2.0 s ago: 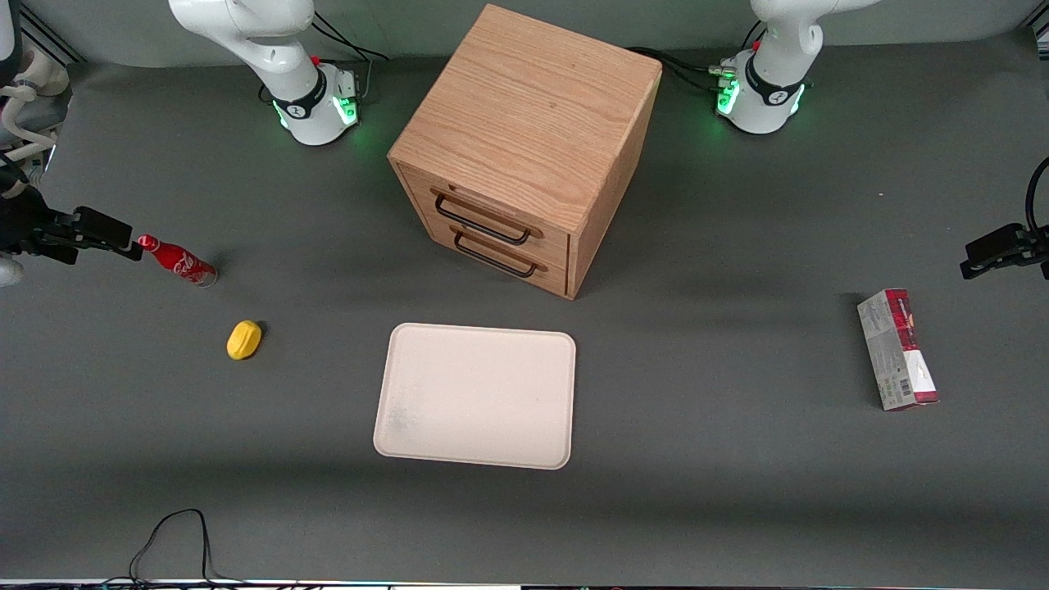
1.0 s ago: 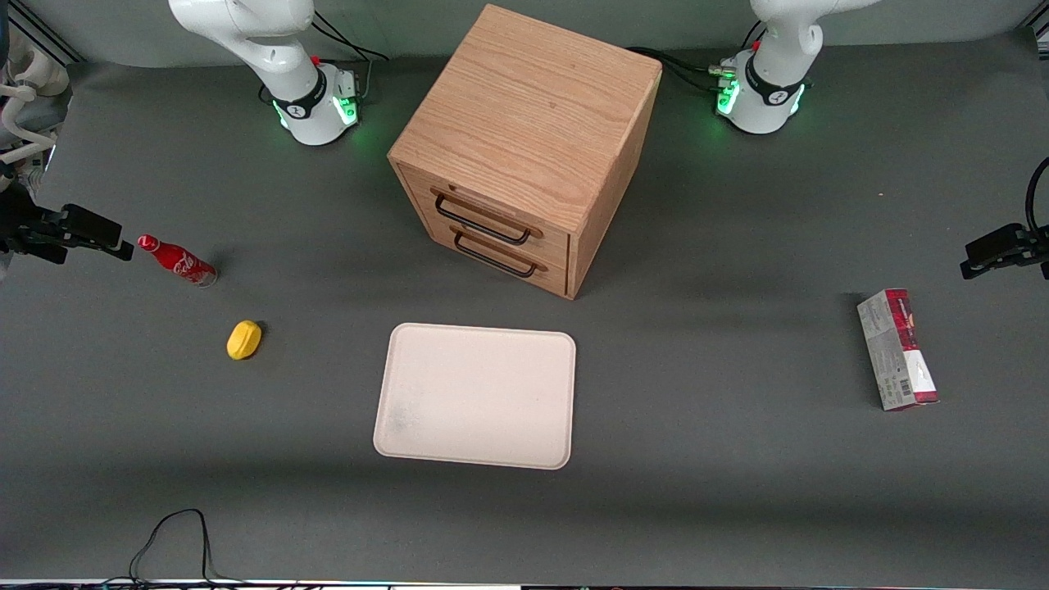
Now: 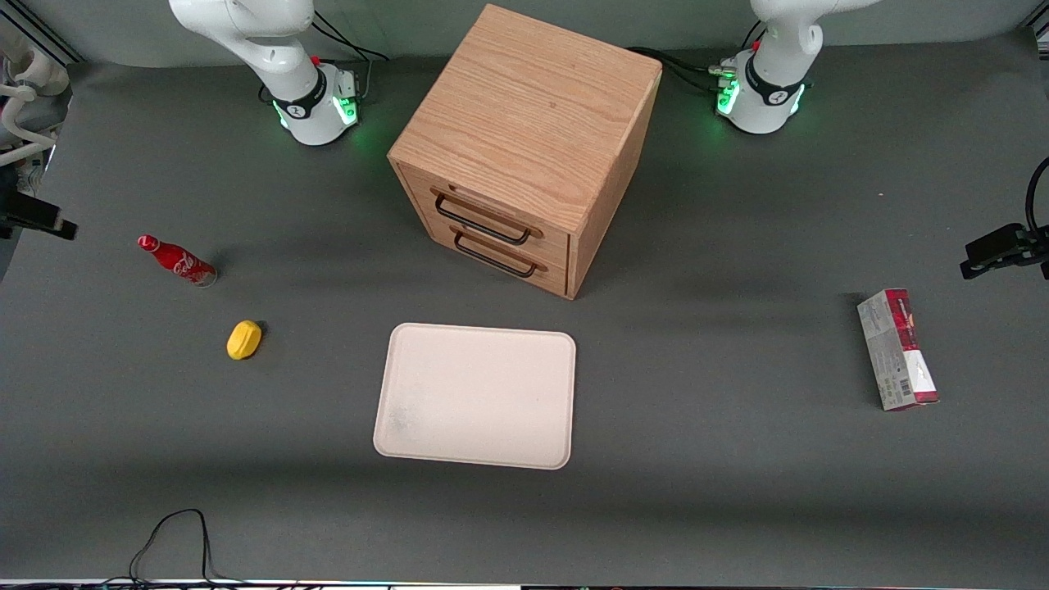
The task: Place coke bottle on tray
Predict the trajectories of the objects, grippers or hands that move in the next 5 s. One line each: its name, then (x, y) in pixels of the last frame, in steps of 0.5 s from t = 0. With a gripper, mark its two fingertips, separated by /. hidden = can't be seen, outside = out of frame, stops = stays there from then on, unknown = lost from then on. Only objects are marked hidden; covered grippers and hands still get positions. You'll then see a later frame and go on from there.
red coke bottle: (180, 262) (180, 262) (180, 262) (180, 262) (180, 262) (180, 262) (180, 262) (180, 262) (180, 262) (159, 255) (124, 244)
gripper: (11, 232)/(70, 232) outside outside/(24, 127) (0, 155)/(56, 152) (54, 196)/(103, 193) (79, 220)/(126, 218) (109, 239)/(154, 236) (126, 248)/(170, 245) (138, 248)/(171, 245) (148, 248)/(163, 246) (141, 239)/(156, 237)

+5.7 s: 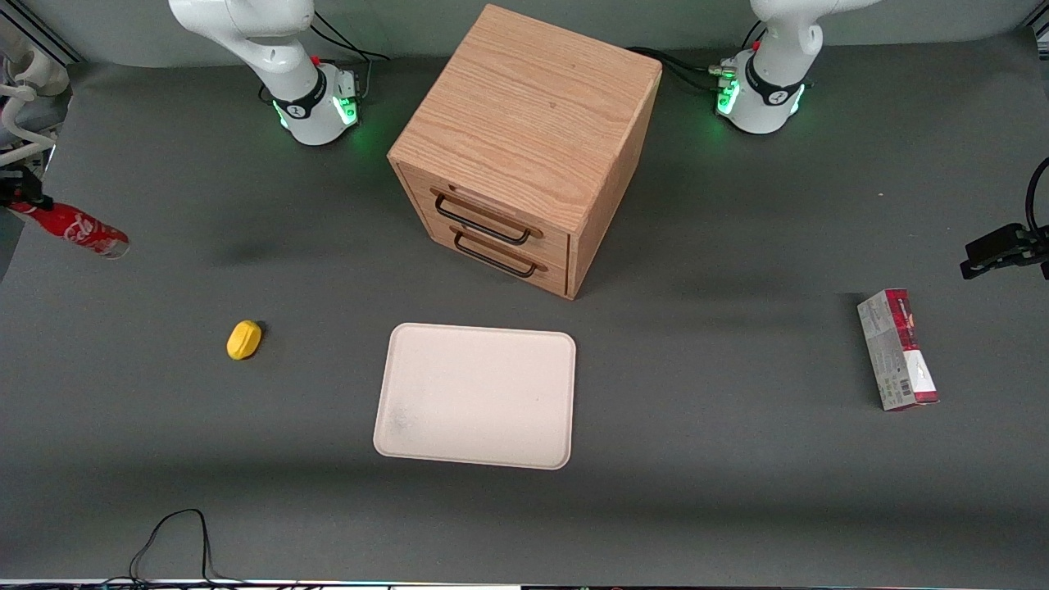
red coke bottle: (75, 228) (65, 271) (133, 317) (224, 364) (304, 404) (344, 417) (371, 418) (378, 416) stops
gripper: (29, 209)/(48, 207) (6, 254)/(28, 251) (84, 306)/(105, 306) (195, 349)/(214, 350) (285, 397)/(303, 398) (322, 409)/(340, 410) (345, 404)/(362, 407) (358, 403)/(375, 407) (359, 402)/(379, 407) (344, 401)/(392, 413) (347, 400)/(395, 412)

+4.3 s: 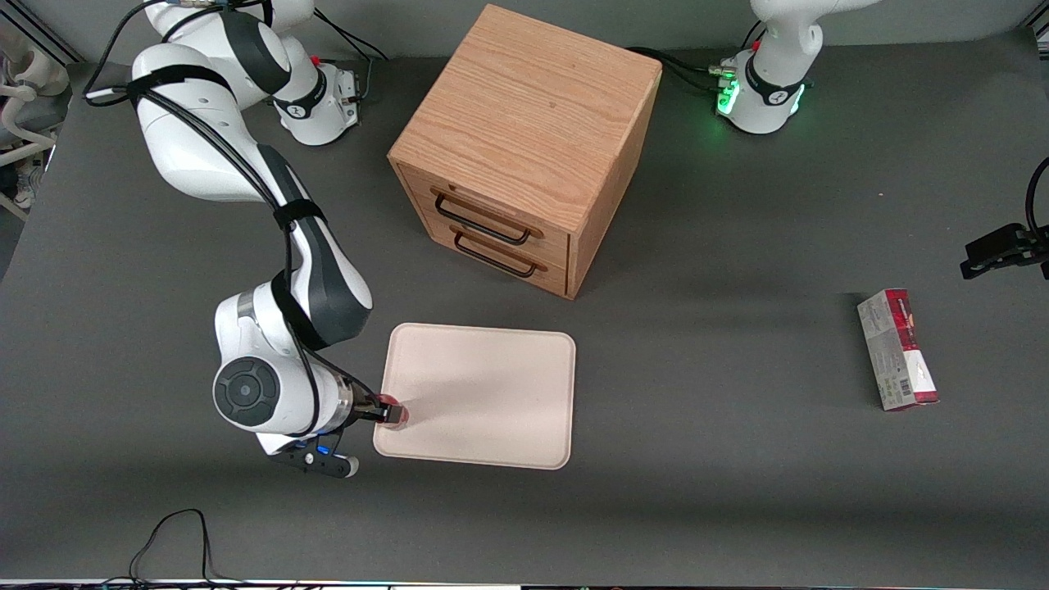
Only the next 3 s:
gripper: (348, 402)/(390, 412) (345, 401)/(393, 412) (340, 401)/(388, 413) (232, 361)/(288, 362) (125, 283)/(185, 274) (119, 253)/(179, 244) (140, 246)/(198, 235)

